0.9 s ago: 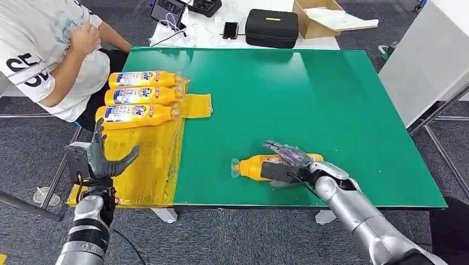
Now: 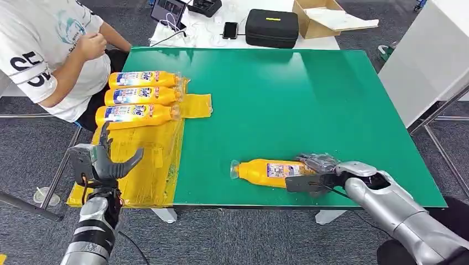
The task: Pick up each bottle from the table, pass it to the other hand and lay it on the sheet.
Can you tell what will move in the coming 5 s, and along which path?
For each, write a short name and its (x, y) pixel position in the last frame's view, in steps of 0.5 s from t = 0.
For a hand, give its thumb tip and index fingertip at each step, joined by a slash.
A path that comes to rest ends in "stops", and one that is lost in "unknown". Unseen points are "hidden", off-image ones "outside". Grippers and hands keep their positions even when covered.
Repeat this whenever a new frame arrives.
orange detergent bottle: (278, 173) (269, 161) (261, 149) (253, 138) (266, 138) (267, 140) (219, 151) (191, 159) (184, 162) (176, 159) (164, 154)
left robot hand: (141, 149)/(108, 123) (144, 152)/(112, 125) (147, 154)/(116, 128) (150, 157)/(119, 130) (161, 160)/(139, 125) (173, 164)/(158, 123) (191, 172)/(176, 133) (198, 178)/(191, 134) (198, 175)/(196, 133) (191, 166)/(187, 134) (179, 156)/(173, 134)
right robot hand: (299, 187)/(297, 157) (290, 179)/(292, 149) (281, 171)/(287, 142) (273, 163)/(283, 135) (271, 167)/(293, 142) (262, 172)/(291, 149) (226, 184)/(245, 153) (205, 192)/(220, 159) (197, 195)/(213, 163) (197, 192)/(215, 158) (201, 186)/(220, 149)
human hand on the right: outside outside outside outside outside outside (147, 20)/(152, 24) (149, 9)/(153, 12) stops

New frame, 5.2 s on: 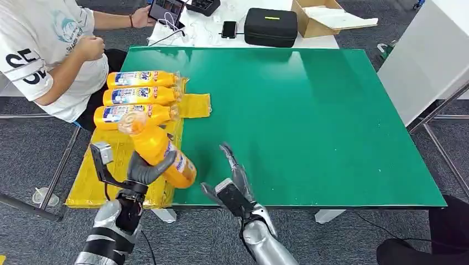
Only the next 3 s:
orange detergent bottle: (160, 152) (127, 136) (124, 143) (137, 159) (136, 160) (146, 159) (147, 160)
left robot hand: (174, 152)/(168, 133) (140, 142)/(133, 113) (136, 150)/(135, 122) (150, 168)/(158, 144) (149, 169)/(157, 145) (158, 170)/(161, 141) (164, 171)/(160, 139)
right robot hand: (202, 184)/(222, 146) (260, 147)/(274, 124) (280, 131)/(290, 113) (274, 129)/(284, 111) (266, 130)/(275, 112) (259, 134)/(267, 116) (257, 138)/(263, 120)
human hand on the left: (98, 37)/(103, 42) (97, 37)/(102, 42) (128, 27)/(135, 32) (170, 15)/(180, 21) (171, 20)/(182, 24) stops
human hand on the right: (150, 7)/(156, 11) (150, 6)/(156, 10) (150, 5)/(156, 9) (149, 4)/(154, 7) (140, 10)/(145, 15) (136, 28)/(138, 36) (135, 27)/(136, 33)

